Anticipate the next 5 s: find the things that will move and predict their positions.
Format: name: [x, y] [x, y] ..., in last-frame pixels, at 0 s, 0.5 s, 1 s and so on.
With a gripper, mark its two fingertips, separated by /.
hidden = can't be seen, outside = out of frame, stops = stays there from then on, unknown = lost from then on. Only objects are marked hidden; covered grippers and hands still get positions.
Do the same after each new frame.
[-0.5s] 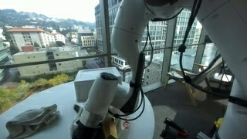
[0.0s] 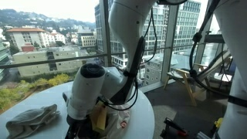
white and red plastic bag: [102, 124] [102, 123] [102, 122] [103, 121] [103, 119] [105, 117] stops
dark blue cloth: [87, 127] [89, 126] [91, 125] [92, 122] [100, 112] [105, 108] [104, 108] [103, 108] [103, 112] [104, 116] [104, 119]
gripper: [75, 127]/outside [83, 121]/outside [84, 117]/[82, 128] [86, 113]/[86, 115] [99, 97]/[99, 98] [108, 99]/[108, 99] [106, 100]/[105, 103] [102, 86]/[98, 97] [91, 86]/[85, 103] [91, 101]/[84, 118] [93, 114]/[86, 130]

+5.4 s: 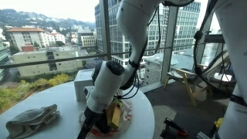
white and red plastic bag: [105, 117] [105, 117] [105, 117] [105, 117] [103, 117] [102, 115] [99, 116] [99, 120] [99, 122] [99, 124] [100, 126]
dark blue cloth: [103, 121] [104, 121] [104, 120] [104, 120] [100, 118] [103, 111] [106, 109] [108, 115] [106, 119] [105, 123] [103, 125]
gripper: [89, 124]/outside [97, 123]/[90, 137] [98, 125]/[93, 137] [95, 129]/[93, 133] [82, 125]/[82, 126] [85, 116]/[85, 116] [84, 108]/[84, 108] [92, 120]/[92, 120] [91, 128]/[88, 137] [96, 123]/outside [96, 102]/[86, 120]

